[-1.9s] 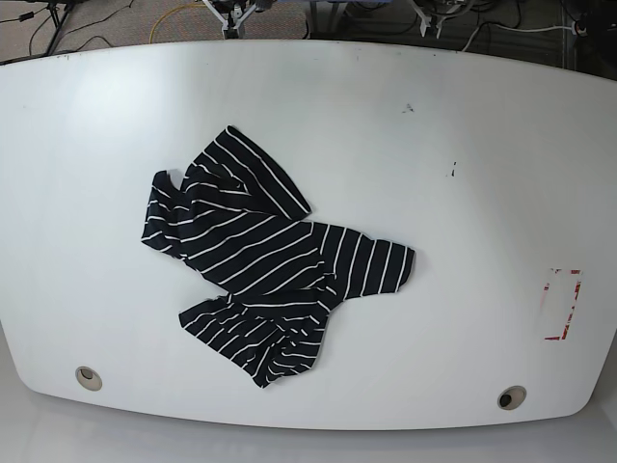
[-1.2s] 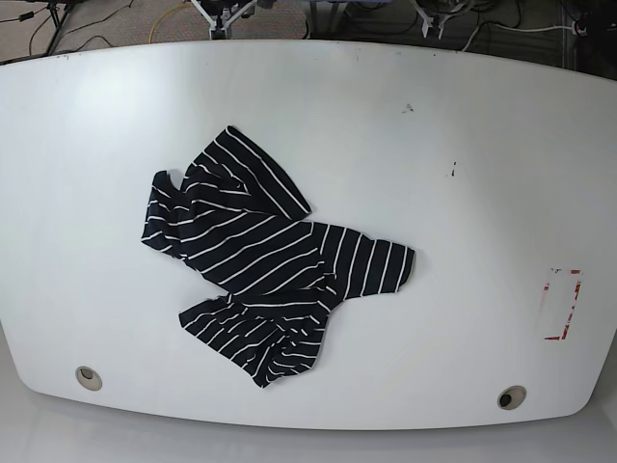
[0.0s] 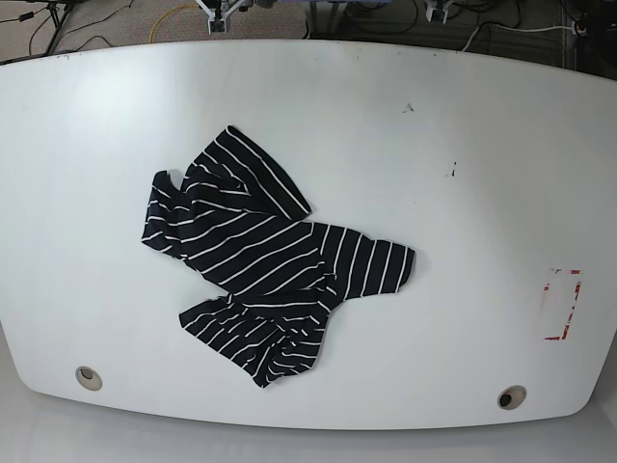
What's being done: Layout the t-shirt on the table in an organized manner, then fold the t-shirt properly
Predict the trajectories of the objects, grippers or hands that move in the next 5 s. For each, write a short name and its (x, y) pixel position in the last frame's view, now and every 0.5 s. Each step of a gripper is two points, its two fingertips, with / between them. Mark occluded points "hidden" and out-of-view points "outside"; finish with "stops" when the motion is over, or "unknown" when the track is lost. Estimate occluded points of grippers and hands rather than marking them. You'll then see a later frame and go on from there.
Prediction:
robot's left gripper: (428, 1)/(428, 1) outside outside (498, 34)/(498, 34) (499, 79)/(499, 79) (496, 122)/(495, 122) (496, 141)/(496, 141) (501, 155)/(493, 154) (507, 164)/(485, 163) (508, 172)/(487, 172) (492, 191)/(470, 190)
robot's right gripper: (244, 5)/(228, 4) outside outside (218, 7)/(198, 9) (209, 53)/(189, 55) (200, 104)/(175, 105) (201, 151)/(156, 154) (174, 190)/(131, 192) (183, 191)/(143, 192) (179, 195)/(159, 195) (159, 199)/(156, 199)

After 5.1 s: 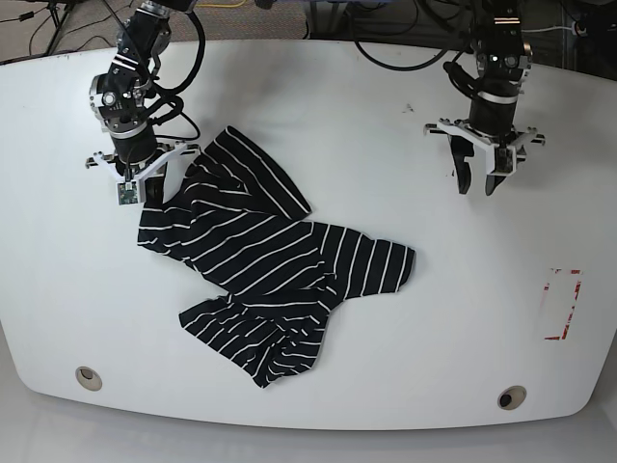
navy striped t-shirt: (263, 260) (262, 260) (262, 260) (262, 260) (265, 262) (276, 268) (287, 285) (300, 330) (342, 400) (388, 412) (353, 347)
robot's left gripper: (488, 200)/(466, 199) (452, 258)/(427, 256) (440, 290)/(397, 288) (425, 278)/(386, 279) (393, 272)/(391, 271) (422, 275)/(420, 274) (487, 326)/(485, 326) (547, 409)/(546, 409) outside outside (577, 401)/(572, 401)
robot's right gripper: (156, 200)/(153, 200) (147, 206)/(144, 206) (147, 205)/(144, 206) (147, 209)/(144, 209) (146, 210)/(143, 210) (143, 225)/(140, 225) (133, 296)/(130, 297) (135, 388)/(131, 389) outside outside (105, 396)/(101, 397)

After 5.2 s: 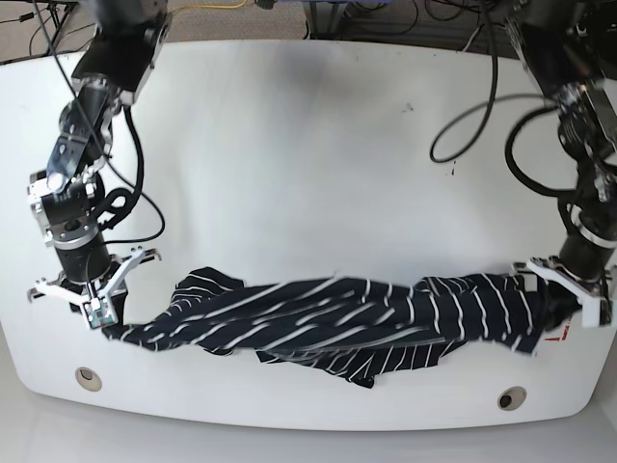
navy striped t-shirt: (338, 321) (306, 246) (306, 235) (307, 231) (307, 231) (307, 231) (307, 231) (307, 231) (313, 228) (326, 224) (331, 246)
robot's left gripper: (547, 325)/(542, 325) (510, 195)/(509, 195) (519, 188)/(500, 187) (551, 261)/(515, 272) (563, 279)/(537, 301) (543, 274)/(517, 297) (533, 285)/(507, 307) (501, 295)/(488, 305) (511, 296)/(509, 297) (559, 306)/(558, 307) (577, 359)/(575, 359)
robot's right gripper: (114, 325)/(110, 326) (135, 228)/(131, 229) (143, 210)/(140, 211) (144, 213)/(141, 213) (149, 212)/(145, 212) (148, 216)/(145, 217) (147, 219)/(143, 219) (146, 219)/(143, 219) (146, 219)/(143, 219) (131, 219)/(127, 219) (112, 287)/(108, 288)

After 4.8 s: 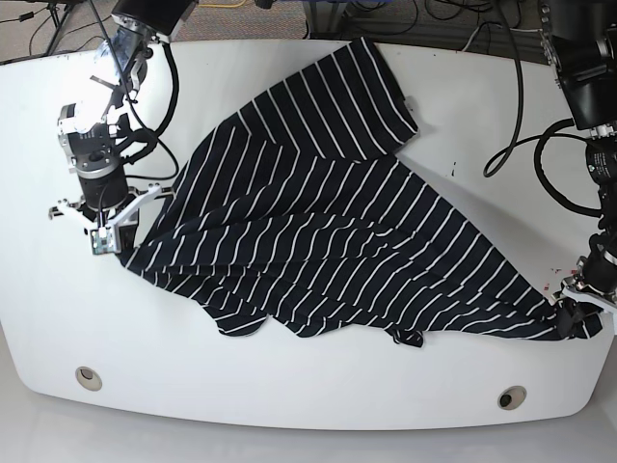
navy striped t-shirt: (331, 224) (335, 308) (341, 411) (342, 395) (330, 292) (334, 216) (339, 205) stops
robot's left gripper: (569, 335)/(568, 336) (611, 415)/(610, 416) outside outside (613, 315)/(611, 316) (586, 212)/(585, 212) (577, 168)/(576, 168) (581, 159)/(566, 156) (615, 171)/(589, 169) outside/(595, 219) outside/(598, 247)
robot's right gripper: (124, 255)/(121, 255) (85, 348)/(81, 348) (27, 461)/(24, 461) (33, 408)/(30, 408) (75, 252)/(72, 252) (122, 161)/(119, 161) (135, 131)/(132, 131) (151, 126)/(124, 127) (141, 105)/(101, 106) (91, 161)/(51, 159) (106, 197)/(70, 193)

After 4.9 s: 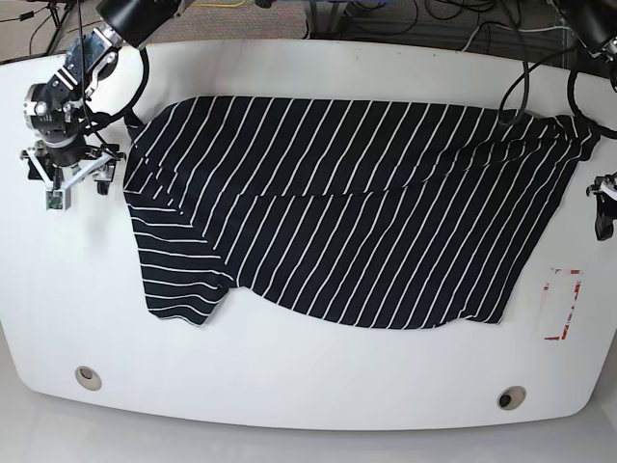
navy striped t-shirt: (342, 202) (342, 202) (342, 202) (342, 202) (342, 200) (341, 200) (341, 200) (341, 200) (341, 199) (357, 196) (365, 231)
robot's left gripper: outside/(602, 244) (604, 256)/(575, 256) (600, 258)/(571, 259) (595, 252)/(570, 257) (589, 268)/(564, 274) (557, 293)/(533, 300) (524, 295)/(501, 303) (490, 300)/(467, 307) (478, 300)/(476, 300) (522, 307)/(520, 307) (552, 349)/(550, 349)
robot's right gripper: (94, 197)/(57, 192) (130, 199)/(95, 194) (160, 200)/(126, 197) (162, 203)/(129, 199) (147, 200)/(145, 199) (147, 202)/(144, 202) (144, 204)/(141, 204) (143, 206)/(140, 206) (142, 206)/(139, 206) (145, 212)/(142, 212) (131, 270)/(128, 271)

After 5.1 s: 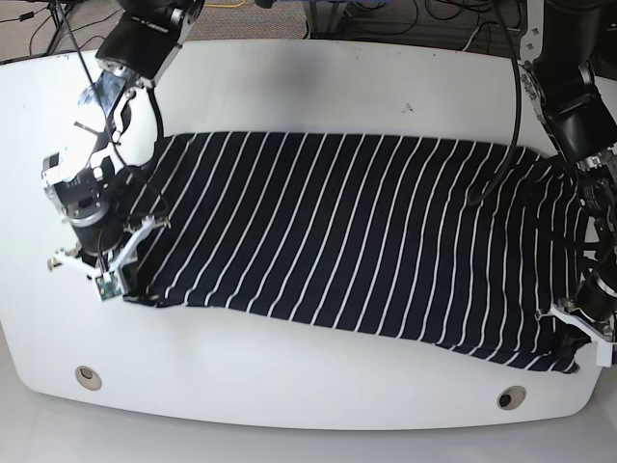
navy striped t-shirt: (366, 240) (342, 370) (333, 383) (328, 368) (316, 299) (327, 249) (331, 223) (331, 214) (332, 204) (330, 193) (330, 191)
robot's left gripper: (561, 360)/(559, 360) outside outside outside (567, 318)/(565, 318) (559, 210)/(557, 210) (557, 179)/(555, 179) (567, 163)/(557, 161) (579, 150)/(553, 145) outside/(595, 145) outside/(591, 159)
robot's right gripper: (126, 291)/(123, 292) (63, 435)/(60, 436) outside (42, 419)/(39, 420) (83, 246)/(80, 246) (115, 165)/(112, 165) (121, 131)/(118, 131) (140, 113)/(112, 116) (143, 99)/(107, 104) (143, 83)/(107, 88) (146, 83)/(110, 88)

